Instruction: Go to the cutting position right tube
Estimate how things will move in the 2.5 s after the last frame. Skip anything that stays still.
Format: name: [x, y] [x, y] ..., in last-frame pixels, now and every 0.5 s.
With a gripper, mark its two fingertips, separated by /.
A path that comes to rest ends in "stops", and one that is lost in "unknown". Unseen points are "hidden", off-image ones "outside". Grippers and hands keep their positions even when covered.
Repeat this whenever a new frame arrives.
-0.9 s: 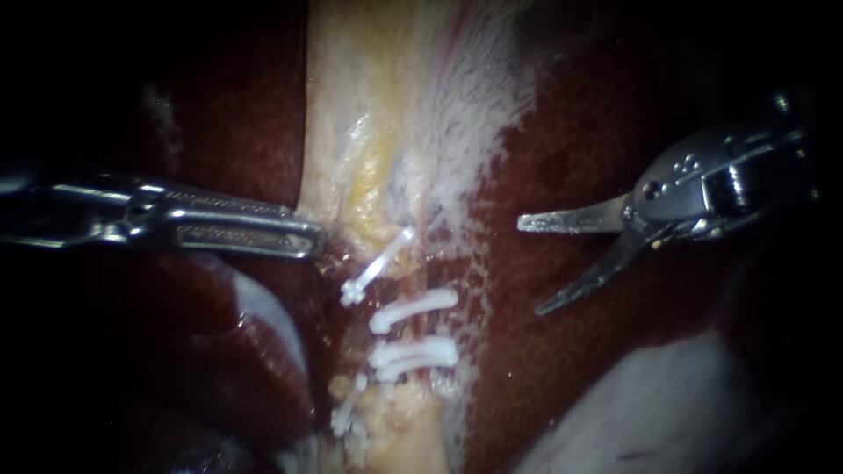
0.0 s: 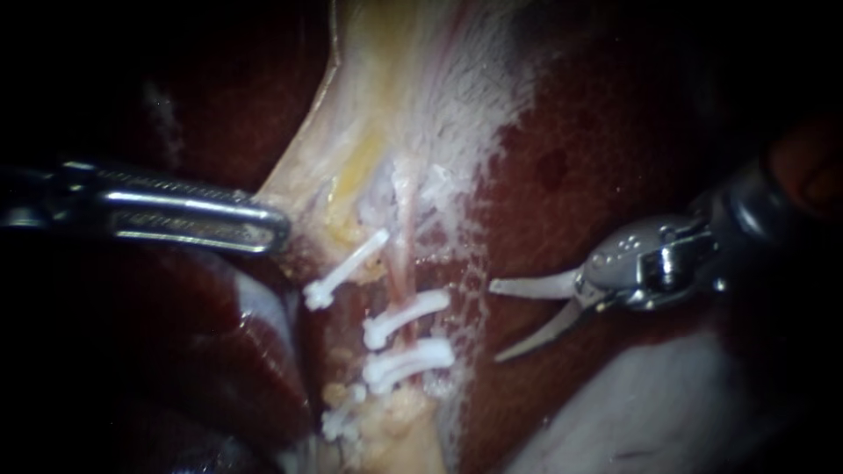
right gripper: [490, 286]/[495, 359] [429, 320]/[429, 382] [398, 327]/[403, 374] [391, 330]/[393, 372] [384, 333]/[383, 370] [377, 336]/[373, 369]

